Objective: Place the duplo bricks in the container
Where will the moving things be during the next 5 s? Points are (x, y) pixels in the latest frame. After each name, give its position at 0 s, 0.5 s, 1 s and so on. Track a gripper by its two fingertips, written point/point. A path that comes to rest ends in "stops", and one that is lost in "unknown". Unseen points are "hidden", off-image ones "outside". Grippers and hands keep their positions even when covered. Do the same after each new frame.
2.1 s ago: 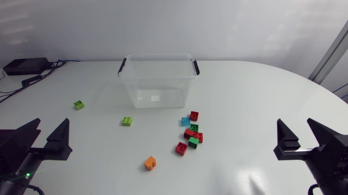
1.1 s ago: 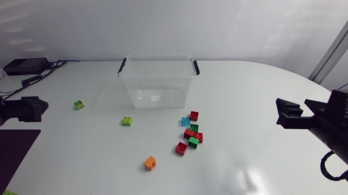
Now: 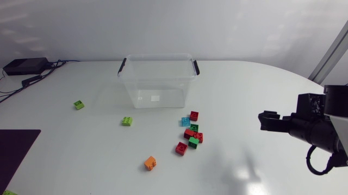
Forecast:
lime green duplo brick: (9, 194) (11, 194) (17, 178) (64, 114) (107, 62) (133, 56) (146, 64) (149, 82) (153, 100) stops
green duplo brick: (194, 142) (194, 142) (194, 142) (194, 142) (194, 142) (194, 142) (191, 143) (188, 143) (184, 143) stops
robot's left gripper: outside outside (20, 183)/(25, 187) (61, 116)/(65, 119) (114, 66)/(119, 69) (137, 61)/(142, 63) (145, 62)/(153, 65) (106, 49)/(118, 53) (70, 78)/(82, 82) (76, 97)/(86, 103) (72, 103)/(80, 111)
robot's right gripper: (257, 116)/(283, 119) (257, 116)/(283, 119) (248, 118)/(274, 119) (213, 135)/(233, 126) (198, 146)/(216, 134) (197, 144)/(214, 132) (199, 142)/(215, 130) (192, 145)/(204, 131) (194, 143)/(199, 136) (199, 129)/(204, 123) (191, 108)/(197, 103)

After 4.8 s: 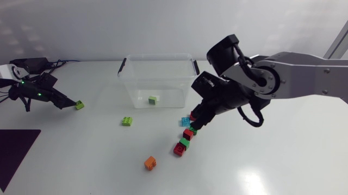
lime green duplo brick: (79, 105) (79, 105) (80, 90) (95, 79) (119, 71) (143, 64) (141, 80) (140, 89) stops
red duplo brick: (194, 116) (194, 116) (194, 116) (194, 116) (194, 116) (194, 116) (194, 116) (196, 114) (202, 110) (209, 91) (201, 66)
robot's left gripper: (69, 99)/(79, 106) (76, 103)/(83, 110) (83, 103)/(86, 106) (91, 62)/(96, 66) (127, 47)/(133, 50) (138, 57)/(148, 60) (107, 59)/(126, 62) (94, 96)/(114, 99) (97, 102)/(116, 106) (113, 119)/(130, 124) (122, 125)/(136, 129)
robot's right gripper: (194, 117)/(199, 111) (187, 100)/(194, 95) (179, 73)/(186, 69) (174, 63)/(182, 59) (185, 63)/(205, 56) (197, 99)/(217, 93) (190, 115)/(209, 111) (187, 115)/(204, 112) (197, 115)/(204, 115) (208, 89)/(216, 89) (198, 63)/(206, 63)

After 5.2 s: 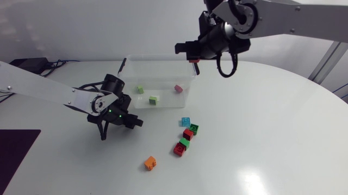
lime green duplo brick: hidden (124, 97) (138, 72) (150, 59) (155, 95) stops
red duplo brick: (194, 58) (176, 87) (167, 95) (159, 102) stops
green duplo brick: (194, 129) (194, 129) (194, 129) (194, 129) (194, 129) (194, 129) hidden (201, 114) hidden hidden (173, 98)
orange duplo brick: (150, 163) (150, 163) (150, 163) (150, 163) (150, 163) (150, 163) (150, 163) (147, 155) (139, 135) (133, 105) (135, 48)
robot's left gripper: (128, 125)/(135, 127) (119, 101)/(126, 103) (122, 54)/(130, 56) (147, 58)/(154, 61) (133, 63)/(150, 73) (131, 125)/(142, 145) (143, 146)/(152, 168) (145, 156)/(153, 176) (144, 163)/(146, 169) (130, 110)/(133, 115) (141, 54)/(145, 58)
robot's right gripper: (188, 59)/(197, 59) (171, 70)/(185, 69) (187, 76)/(208, 71) (200, 118)/(215, 109) (197, 136)/(209, 124) (189, 132)/(199, 121) (195, 135)/(199, 130) (199, 107)/(205, 102) (182, 70)/(189, 66) (168, 69)/(180, 63) (185, 76)/(205, 67)

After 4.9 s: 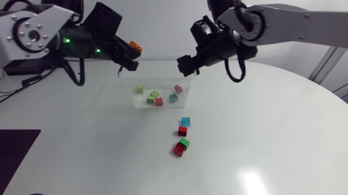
orange duplo brick: (135, 48) hidden hidden (170, 101) (170, 101) hidden hidden hidden (171, 101) stops
translucent blue duplo brick: (185, 122) (185, 122) (185, 122) (186, 122) hidden hidden hidden (209, 57) (178, 61) (167, 81) (162, 89)
red duplo brick: (179, 150) (179, 150) (179, 150) (179, 150) (179, 150) hidden (179, 150) (176, 147) (161, 125) (153, 77) (151, 67)
robot's left gripper: (136, 55)/(141, 58) (148, 57)/(154, 60) (121, 44)/(142, 55) (107, 84)/(128, 100) (140, 121)/(154, 141) (163, 137)/(177, 155) (168, 145)/(183, 160) (174, 151)/(179, 157) (149, 125)/(155, 130) (144, 66)/(150, 69) (146, 67)/(155, 70)
robot's right gripper: (179, 71)/(199, 63) (191, 104)/(212, 97) (182, 122)/(200, 116) (178, 125)/(193, 120) (191, 122)/(198, 120) (217, 90)/(225, 90) (223, 89)/(231, 89) (208, 58)/(216, 58) (173, 63)/(183, 63) (177, 76)/(196, 73) (193, 122)/(211, 114)

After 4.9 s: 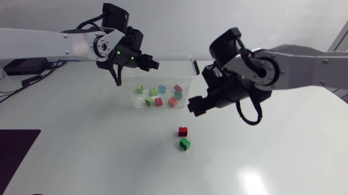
red duplo brick: (150, 61) (156, 90) (157, 95) (157, 95) hidden hidden hidden hidden hidden hidden (157, 95)
green duplo brick: (185, 144) hidden (184, 146) (200, 128) (201, 93) (195, 66) (188, 59) hidden hidden (169, 90) (169, 90)
red duplo brick: (183, 132) (183, 132) (183, 132) (183, 132) (183, 132) (183, 132) (183, 132) (183, 132) (182, 135) (175, 130) (162, 78)
robot's left gripper: (146, 66)/(152, 68) (140, 62)/(159, 69) (126, 81)/(146, 93) (140, 102)/(157, 119) (166, 121)/(176, 142) (179, 122)/(187, 143) (179, 124)/(185, 146) (179, 123)/(184, 143) (181, 130)/(183, 139) (172, 133)/(173, 139) (158, 70)/(161, 74)
robot's right gripper: (192, 111)/(211, 105) (185, 141)/(200, 131) (178, 147)/(188, 140) (193, 137)/(198, 134) (204, 81)/(209, 79) (191, 62)/(197, 62) (185, 59)/(191, 59) (173, 55)/(187, 55) (191, 61)/(210, 63) (220, 75)/(239, 78) (224, 102)/(244, 102)

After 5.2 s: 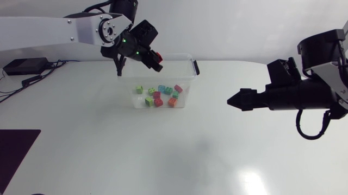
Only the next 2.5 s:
red duplo brick: (157, 57) (145, 88) stops
robot's left gripper: (154, 61)/(158, 64) (123, 34)/(144, 44) (44, 19)/(78, 30) outside/(35, 53) outside/(17, 75) outside/(38, 96)
robot's right gripper: (226, 103)/(246, 102) (232, 99)/(254, 97) (249, 88)/(276, 85) (270, 90)/(300, 85) (291, 100)/(327, 95) (289, 111)/(324, 108)

